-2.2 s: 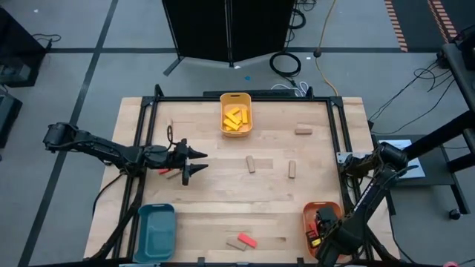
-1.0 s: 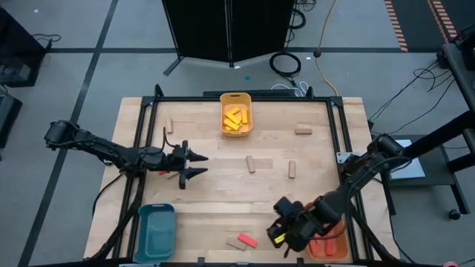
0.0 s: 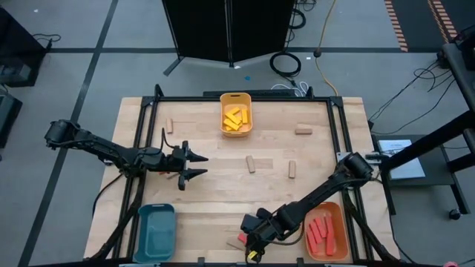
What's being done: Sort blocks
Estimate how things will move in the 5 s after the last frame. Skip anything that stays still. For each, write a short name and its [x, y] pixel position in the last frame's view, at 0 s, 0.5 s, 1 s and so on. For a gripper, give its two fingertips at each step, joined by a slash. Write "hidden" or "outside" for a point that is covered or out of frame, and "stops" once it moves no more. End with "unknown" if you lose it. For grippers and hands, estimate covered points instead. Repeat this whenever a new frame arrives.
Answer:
red block: [247, 240] [247, 240] [248, 239] [253, 227] [259, 213] hidden hidden hidden hidden hidden hidden
robot's left gripper: [208, 161]/[208, 170] [208, 161]/[208, 170] [208, 161]/[208, 170] [208, 161]/[208, 170] [208, 161]/[208, 170] [208, 161]/[208, 170] [208, 163]/[207, 173] [209, 174]/[207, 184] [214, 170]/[215, 180] [216, 173]/[217, 183] [216, 179]/[215, 189]
robot's right gripper: [246, 245]/[249, 234] [249, 245]/[250, 236] [254, 242]/[255, 236] [255, 232]/[255, 229] [263, 216]/[264, 213] [277, 224]/[279, 221] [297, 230]/[300, 227] [325, 221]/[328, 219] [322, 224]/[326, 223] [320, 225]/[328, 222] [317, 220]/[324, 216]

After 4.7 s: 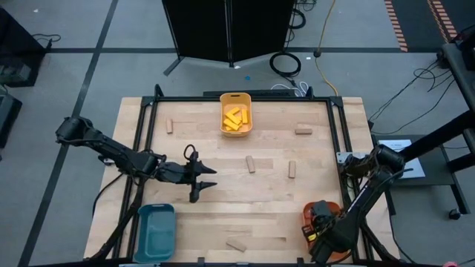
red block: hidden hidden [166, 170] [166, 170] [166, 170] [166, 170] hidden hidden hidden hidden [228, 156]
robot's left gripper: [216, 173]/[217, 183] [210, 180]/[210, 190] [178, 160]/[181, 170] [157, 154]/[160, 163] [158, 156]/[161, 165] [159, 163]/[161, 171] [160, 167]/[161, 175] [158, 170]/[159, 173] [161, 164]/[161, 167] [191, 156]/[192, 159] [230, 157]/[230, 161]
robot's right gripper: [322, 222]/[330, 219] [296, 217]/[300, 209] [278, 202]/[282, 194] [251, 203]/[252, 194] [246, 201]/[246, 192] [248, 202]/[248, 193] [249, 202]/[249, 193] [250, 202]/[250, 193] [250, 203]/[250, 194] [247, 198]/[248, 190] [236, 175]/[238, 167]

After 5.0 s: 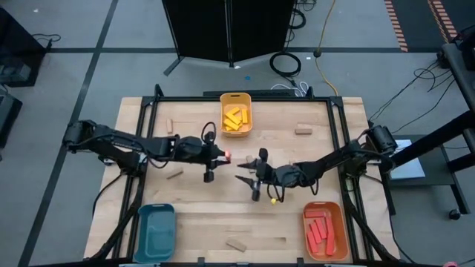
red block: [228, 156] [229, 162] [231, 163] [232, 163] hidden hidden hidden hidden hidden hidden [319, 225]
robot's left gripper: [230, 157]/[230, 161] [232, 162]/[232, 166] [234, 162]/[234, 166] [237, 165]/[237, 169] [233, 153]/[233, 168] [227, 149]/[229, 165] [228, 148]/[230, 163] [227, 148]/[229, 164] [227, 149]/[229, 165] [222, 153]/[224, 168] [214, 145]/[219, 159]
robot's right gripper: [236, 175]/[238, 167] [230, 170]/[232, 160] [228, 172]/[231, 157] [228, 168]/[229, 161] [232, 164]/[233, 160] [264, 171]/[265, 169] [291, 210]/[293, 209] [318, 224]/[322, 223] [321, 221]/[330, 218] [324, 217]/[334, 213] [307, 185]/[316, 181]

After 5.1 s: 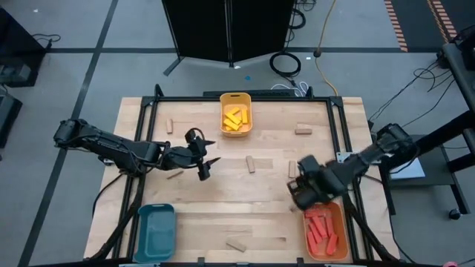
plain wooden block: [292, 169] [292, 169] hidden hidden hidden hidden hidden hidden [214, 156] [203, 163] [202, 163]
robot's left gripper: [215, 142]/[220, 156] [213, 140]/[217, 155] [201, 135]/[205, 150] [201, 135]/[205, 150] [201, 135]/[205, 150] [201, 135]/[205, 150] [189, 125]/[196, 138] [187, 124]/[194, 136] [195, 139]/[197, 152] [198, 155]/[193, 170] [202, 155]/[198, 171]
robot's right gripper: [303, 178]/[312, 173] [289, 165]/[297, 161] [288, 168]/[296, 165] [287, 168]/[295, 165] [290, 169]/[294, 168] [283, 168]/[285, 167] [257, 139]/[258, 138] [235, 125]/[237, 124] [214, 157]/[215, 155] [202, 165]/[202, 163] [200, 165]/[201, 162]

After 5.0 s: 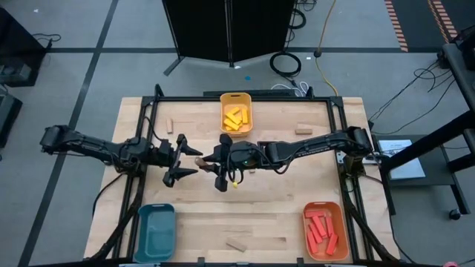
plain wooden block: [202, 163] [202, 161] [202, 159] [203, 158] [203, 159] [204, 159] [196, 171] [175, 199] [158, 227] [158, 232] [161, 233]
robot's left gripper: [202, 155]/[198, 171] [203, 154]/[199, 170] [204, 152]/[201, 167] [204, 154]/[202, 165] [203, 155]/[202, 162] [203, 157]/[202, 161] [200, 161]/[200, 165] [178, 190]/[179, 192] [158, 221]/[162, 222] [158, 225]/[164, 228] [169, 215]/[173, 219]
robot's right gripper: [200, 165]/[201, 162] [202, 162]/[202, 159] [202, 161]/[202, 159] [202, 160]/[203, 157] [202, 160]/[203, 157] [202, 162]/[204, 155] [211, 164]/[213, 155] [223, 176]/[224, 167] [232, 186]/[233, 176] [233, 186]/[233, 176] [232, 175]/[235, 166]

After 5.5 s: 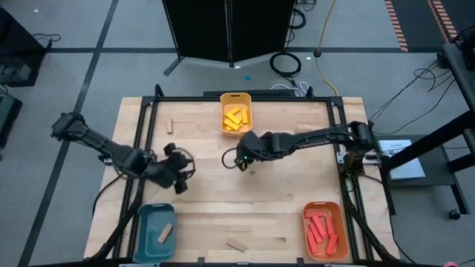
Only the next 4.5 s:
plain wooden block: [251, 164] [251, 164] hidden hidden [206, 165] [204, 165] [203, 163] [203, 162] [203, 160] [202, 157]
robot's left gripper: [194, 162]/[196, 169] [191, 144]/[192, 152] [194, 153]/[193, 161] [194, 154]/[194, 162] [195, 148]/[194, 154] [194, 144]/[194, 150] [197, 152]/[196, 158] [202, 151]/[200, 159] stops
robot's right gripper: [244, 154]/[250, 149] [245, 158]/[252, 154] [247, 164]/[254, 160] [248, 161]/[249, 160] [206, 167]/[207, 165] [203, 167]/[203, 165] [201, 164]/[202, 162] [201, 164]/[202, 162] [201, 157]/[202, 156] [201, 157]/[202, 155]

